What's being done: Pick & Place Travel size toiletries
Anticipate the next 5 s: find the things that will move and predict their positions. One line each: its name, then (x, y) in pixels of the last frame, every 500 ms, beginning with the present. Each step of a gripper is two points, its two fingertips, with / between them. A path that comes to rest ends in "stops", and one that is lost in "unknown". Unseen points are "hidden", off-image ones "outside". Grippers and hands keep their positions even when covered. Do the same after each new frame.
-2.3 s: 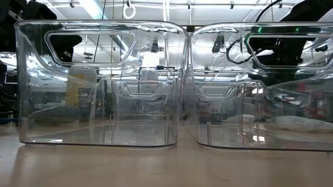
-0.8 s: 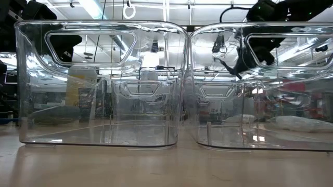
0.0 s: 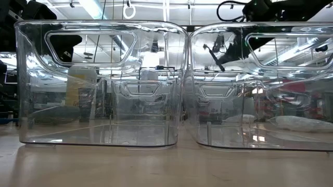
robot's right gripper: (217, 63)/(217, 63) (211, 76)/(211, 76) (209, 82)/(209, 82) (209, 82)/(209, 82) (209, 82)/(209, 82) (209, 82)/(209, 82) (209, 82)/(209, 82) (209, 70)/(209, 70) (209, 68)/(209, 68) (211, 56)/(211, 56) (215, 54)/(215, 55)

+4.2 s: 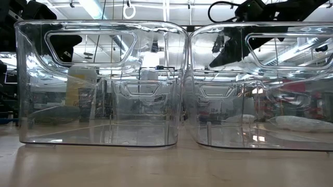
robot's right gripper: (210, 65)/(209, 66) (212, 51)/(212, 51) (216, 52)/(216, 52) (223, 50)/(223, 50) (237, 49)/(237, 49) (254, 45)/(254, 45) (267, 48)/(267, 48) (271, 54)/(271, 54) (271, 56)/(271, 56) (255, 33)/(255, 33) (259, 46)/(258, 46)

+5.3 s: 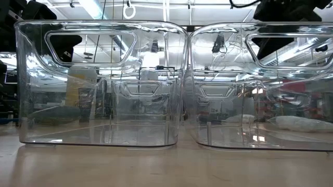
robot's right gripper: (260, 58)/(259, 58) (264, 67)/(263, 67) (266, 72)/(262, 74) (268, 75)/(262, 79) (271, 88)/(263, 92) (272, 86)/(265, 91) (276, 86)/(268, 91) (280, 86)/(271, 91) (273, 90)/(273, 94) (274, 102)/(272, 104) (273, 111)/(269, 112)

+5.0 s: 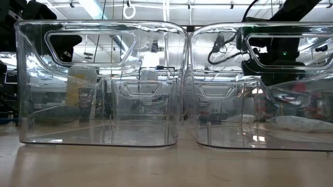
white plastic toiletry packet: (301, 124) (301, 124) (301, 124) (302, 124) (304, 123) (302, 119) (294, 113) (287, 106) (280, 99) (274, 88) (263, 69)
robot's right gripper: (273, 111)/(269, 112) (275, 121)/(270, 121) (275, 125)/(272, 125) (275, 125)/(273, 125) (274, 125)/(274, 125) (271, 115)/(271, 115) (267, 100)/(267, 100) (265, 92)/(265, 92) (262, 79)/(262, 79) (262, 69)/(262, 69) (256, 53)/(256, 53)

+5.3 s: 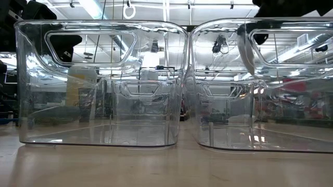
white plastic toiletry packet: (248, 55) (246, 45) (237, 44) (234, 50) (235, 75) (232, 101) (229, 122) stops
robot's right gripper: (239, 32)/(239, 32) (235, 15)/(235, 15) (226, 13)/(226, 14) (217, 18)/(217, 18) (216, 46)/(216, 46) (222, 58)/(220, 60) (226, 58)/(217, 69) (221, 46)/(212, 56) (223, 31)/(215, 39) (230, 11)/(224, 18) (241, 2)/(236, 8)

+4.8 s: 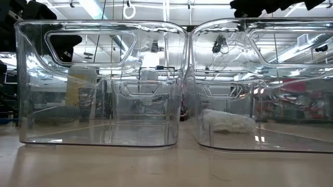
robot's right gripper: outside/(231, 6) outside outside (261, 22)/(258, 26) (266, 41)/(263, 43) (258, 77)/(258, 77) (256, 99)/(256, 99) (242, 99)/(242, 99) (239, 98)/(240, 98) (246, 85)/(246, 86) (250, 73)/(250, 73)

